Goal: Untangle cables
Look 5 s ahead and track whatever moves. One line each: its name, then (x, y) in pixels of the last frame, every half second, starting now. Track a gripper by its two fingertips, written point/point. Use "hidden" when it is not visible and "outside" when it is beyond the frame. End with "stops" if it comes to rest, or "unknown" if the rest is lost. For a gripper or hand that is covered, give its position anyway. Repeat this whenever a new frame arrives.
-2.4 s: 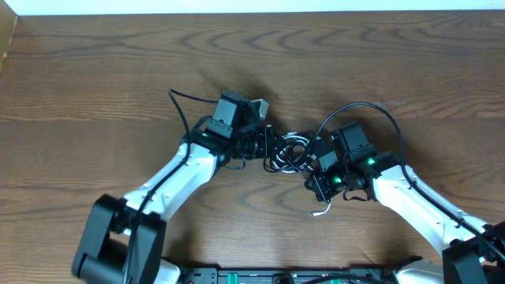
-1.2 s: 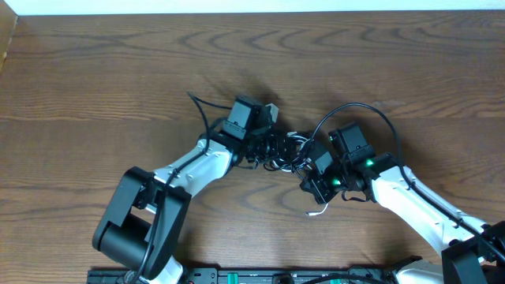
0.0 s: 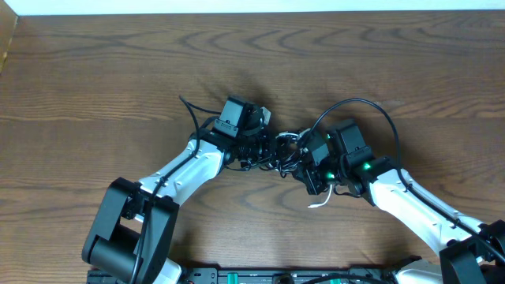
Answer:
robot's left gripper: (285, 155)/(286, 155) (288, 157)/(288, 157) (289, 159)/(289, 158) (290, 160)/(291, 160) (290, 160)/(291, 160) (290, 160)/(291, 160) (290, 160)/(291, 159) (290, 160)/(291, 160) (290, 160)/(291, 160) (276, 156)/(288, 150) (269, 152)/(281, 147)
robot's right gripper: (293, 174)/(293, 174) (283, 173)/(283, 173) (280, 174)/(284, 172) (286, 173)/(290, 173) (283, 175)/(287, 175) (284, 172)/(288, 173) (287, 171)/(290, 171) (292, 167)/(292, 167) (291, 167)/(294, 167) (290, 174)/(295, 173) (287, 177)/(293, 176)

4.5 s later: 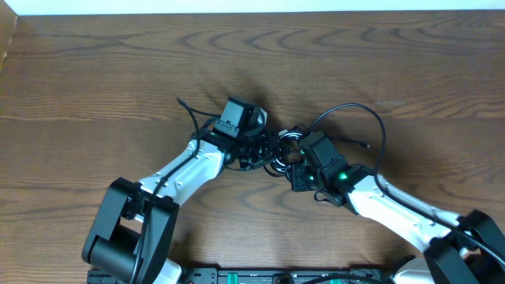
white cable: (294, 156) (293, 156) (294, 155) (296, 155) (295, 154) (294, 154) (294, 154) (294, 154) (294, 154) (301, 155) (287, 164)
black cable: (299, 157) (298, 157) (299, 157) (300, 157) (299, 157) (298, 156) (298, 156) (297, 155) (297, 155) (305, 156) (291, 165)
robot's left gripper: (276, 156)/(288, 150) (269, 152)/(281, 147) (278, 163)/(288, 162) (285, 170)/(296, 171) (271, 166)/(284, 168) (270, 163)/(283, 168) (263, 159)/(276, 164) (270, 161)/(278, 164) (267, 160)/(278, 164) (281, 165)/(283, 166) (273, 171)/(274, 171)
robot's right gripper: (290, 174)/(295, 173) (287, 177)/(293, 176) (295, 187)/(305, 184) (297, 190)/(307, 186) (296, 190)/(307, 185) (296, 189)/(306, 183) (292, 188)/(302, 182) stops

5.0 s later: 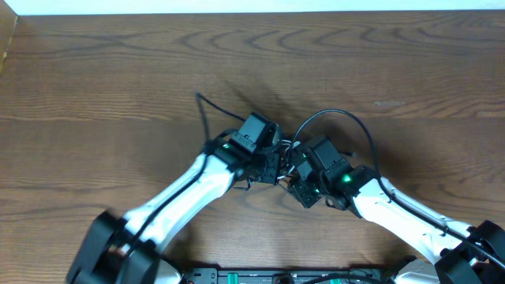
white cable: (287, 164) (273, 169) (267, 170) (269, 173) (268, 172) (267, 170) (264, 185) (263, 188) (266, 171) (269, 163) (268, 163)
black cable: (291, 165) (279, 169) (272, 171) (271, 172) (269, 171) (267, 168) (260, 180) (258, 181) (264, 166) (268, 158) (268, 157)
robot's left gripper: (273, 171)/(274, 171) (272, 166)/(274, 166) (267, 173)/(268, 173) (273, 174)/(274, 173) (273, 177)/(281, 173) (270, 176)/(284, 173) (247, 162)/(270, 157) (259, 185)/(280, 178) (244, 165)/(261, 151) (255, 157)/(266, 144) (261, 159)/(272, 148)
robot's right gripper: (289, 188)/(298, 181) (279, 198)/(288, 189) (281, 194)/(291, 184) (283, 197)/(286, 192) (280, 190)/(280, 190) (275, 186)/(275, 186) (273, 195)/(273, 195) (280, 189)/(280, 189) (284, 172)/(284, 172) stops

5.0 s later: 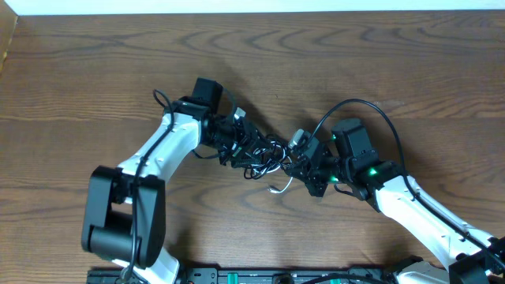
white cable: (268, 163) (270, 172) (267, 175) (268, 172) (268, 168) (269, 166) (270, 168) (269, 168) (267, 170) (269, 169) (272, 168)
black cable: (268, 157) (269, 166) (269, 167) (270, 166) (270, 164) (271, 163) (271, 164) (270, 164) (271, 169) (273, 173) (276, 173)
robot's left gripper: (261, 159)/(272, 148) (272, 170)/(283, 159) (279, 165)/(281, 162) (279, 164)/(280, 163) (278, 162)/(279, 161) (280, 162)/(281, 161) (283, 165)/(284, 164) (282, 165)/(284, 164) (282, 165)/(284, 163) (256, 150)/(285, 144) (242, 157)/(263, 156)
robot's right gripper: (286, 171)/(286, 171) (287, 173)/(287, 173) (282, 178)/(282, 178) (281, 179)/(281, 179) (285, 188)/(289, 180) (289, 184)/(289, 184) (288, 182)/(288, 182) (280, 177)/(280, 177) (274, 173)/(274, 173) (270, 177)/(278, 168) (283, 164)/(293, 158)

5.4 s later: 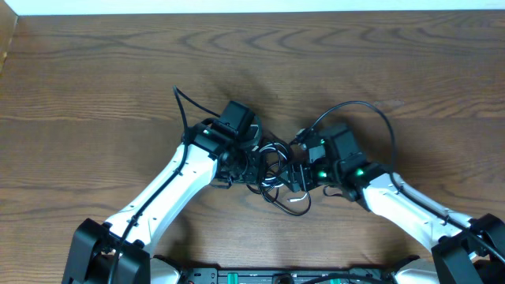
white cable: (273, 168) (276, 177) (284, 168) (283, 168) (283, 168) (285, 169) (286, 167) (287, 166) (286, 164) (288, 154) (289, 139)
black cable: (277, 173) (282, 177) (293, 169) (291, 169) (291, 169) (292, 170) (291, 166) (292, 164) (292, 168) (296, 164) (295, 150)
robot's left gripper: (244, 175)/(264, 178) (251, 175)/(269, 181) (263, 174)/(276, 178) (271, 174)/(282, 177) (267, 178)/(280, 181) (278, 181)/(281, 182) (280, 173)/(281, 174) (281, 161)/(283, 162) (257, 140)/(258, 140) (248, 161)/(253, 162) (261, 154)/(278, 157)
robot's right gripper: (277, 175)/(295, 169) (286, 176)/(286, 176) (292, 164)/(292, 164) (290, 163)/(290, 163) (290, 163)/(290, 163) (290, 164)/(290, 164) (293, 165)/(293, 165) (299, 166)/(299, 166) (301, 164)/(301, 164) (303, 162)/(303, 162) (299, 130)/(299, 130)

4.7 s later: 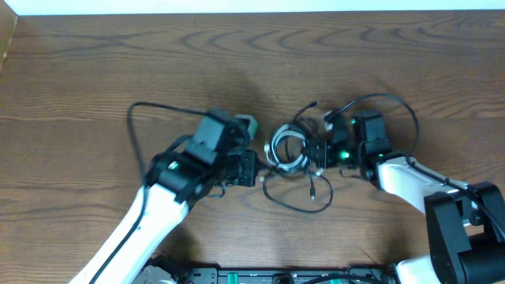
white cable: (289, 149) (289, 132) (289, 138) (307, 138) (323, 132) (327, 131) (324, 131) (325, 133) stops
black cable: (298, 162) (294, 143) (295, 149) (309, 150) (315, 144) (315, 143) (311, 145) stops
robot's left gripper: (255, 165)/(261, 166) (263, 153)/(281, 156) (282, 168)/(283, 168) (276, 174)/(277, 174) (265, 162)/(266, 162) (242, 157)/(243, 158) (240, 169)/(259, 173) (242, 168)/(269, 173) (252, 126)/(291, 134) (295, 132)/(330, 142) (333, 139)/(349, 147)
robot's right gripper: (302, 148)/(302, 148) (297, 133)/(297, 133) (297, 136)/(297, 136) (321, 137)/(321, 137) (342, 136)/(342, 136) (347, 135)/(347, 135) (337, 129)/(340, 130) (333, 123)/(347, 131) (353, 127)/(374, 144) (366, 126)/(391, 145) (369, 125)/(394, 145)

